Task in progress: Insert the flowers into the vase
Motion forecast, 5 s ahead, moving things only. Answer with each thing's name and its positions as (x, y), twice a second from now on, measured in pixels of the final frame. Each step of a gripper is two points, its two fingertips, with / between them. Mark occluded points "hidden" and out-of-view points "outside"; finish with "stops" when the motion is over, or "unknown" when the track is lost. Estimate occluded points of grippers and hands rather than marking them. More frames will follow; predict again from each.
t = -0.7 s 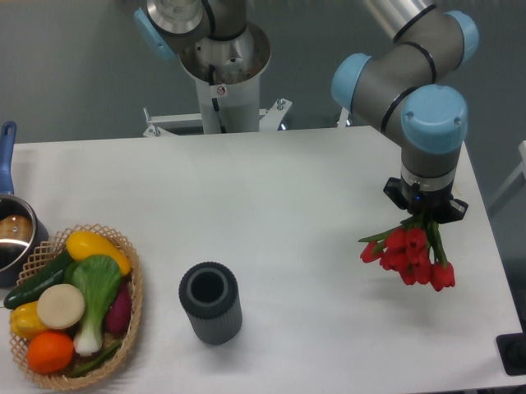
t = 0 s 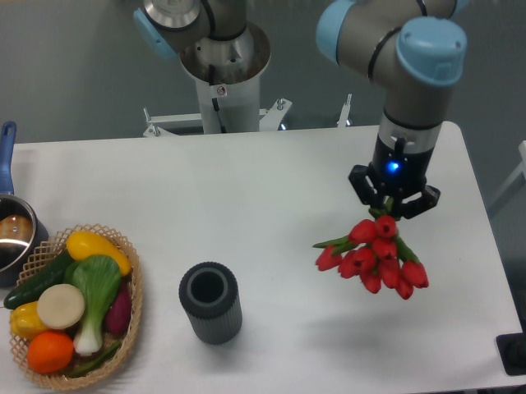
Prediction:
red tulip bouquet: (375, 254) (326, 258) (287, 242) (264, 237) (247, 249) (230, 262) (224, 281) (221, 299) (211, 300) (198, 297) (186, 288)
gripper: (383, 224)/(383, 224) (329, 243)/(329, 243) (276, 240)/(276, 240) (257, 231)/(256, 231) (241, 255)/(239, 253) (228, 260)/(224, 256) (225, 275)/(221, 271) (229, 299)/(221, 291) (216, 289)/(207, 280) (208, 292)/(198, 282) (211, 296)/(190, 274)

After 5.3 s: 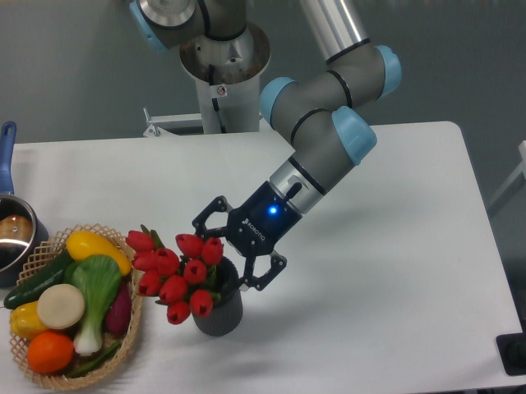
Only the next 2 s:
red tulip bouquet: (178, 273) (181, 268) (183, 263) (185, 259) (187, 255)
yellow banana: hidden hidden (234, 381) (210, 355) (186, 330)
gripper: (223, 295)/(187, 259) (249, 284)/(206, 248) (297, 269)/(251, 237) (383, 241)/(333, 220) (452, 199)/(400, 194)

